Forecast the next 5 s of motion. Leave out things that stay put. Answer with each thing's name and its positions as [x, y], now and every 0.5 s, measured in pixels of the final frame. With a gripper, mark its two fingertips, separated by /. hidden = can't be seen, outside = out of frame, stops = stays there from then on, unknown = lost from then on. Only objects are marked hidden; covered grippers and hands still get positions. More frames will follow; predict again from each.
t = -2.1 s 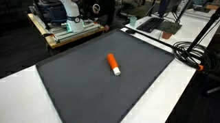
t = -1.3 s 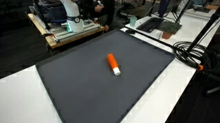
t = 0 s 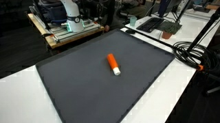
gripper: [99, 21]/[97, 17] [102, 27]/[97, 23] [105, 27]/[98, 23] [109, 31]/[99, 27] [110, 36]/[99, 34] [115, 34]/[104, 34] [116, 34]/[105, 35] [111, 38]/[100, 40] [114, 40]/[103, 44] [116, 47]/[105, 50] [115, 49]/[104, 52]

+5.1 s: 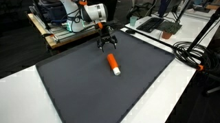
gripper: [115, 49]/[104, 52] [114, 50]/[103, 52] [117, 51]/[105, 54] [116, 55]/[104, 57] [117, 55]/[105, 58] [118, 56]/[106, 58] [117, 56]/[106, 58] [117, 57]/[106, 59] [116, 59]/[105, 62] [114, 62]/[108, 63] [116, 61]/[110, 62]

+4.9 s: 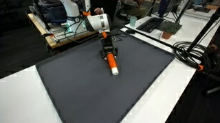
orange bottle with white cap: [112, 64] [119, 57] [119, 49] [118, 45] [117, 47] [116, 49] stops
gripper: [114, 62]/[109, 63] [120, 56]/[115, 57] [120, 49]/[114, 51] [119, 42]/[112, 44] [119, 42]/[113, 44] [117, 47]/[111, 49] [118, 50]/[111, 51] stops

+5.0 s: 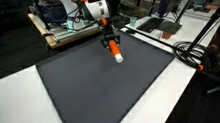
orange bottle with white cap: [115, 51] [115, 52] [115, 55] [115, 58] [115, 61] [115, 63] [116, 63] [117, 63] [118, 63] [123, 62] [121, 63]
gripper: [118, 50]/[111, 51] [118, 49]/[112, 51] [117, 54]/[111, 55] [116, 58]/[110, 59] [117, 60]/[111, 61] [117, 61]/[111, 62] [118, 60]/[107, 62] [118, 60]/[107, 62] [119, 59]/[107, 61] [119, 54]/[108, 57] [116, 39]/[106, 42]

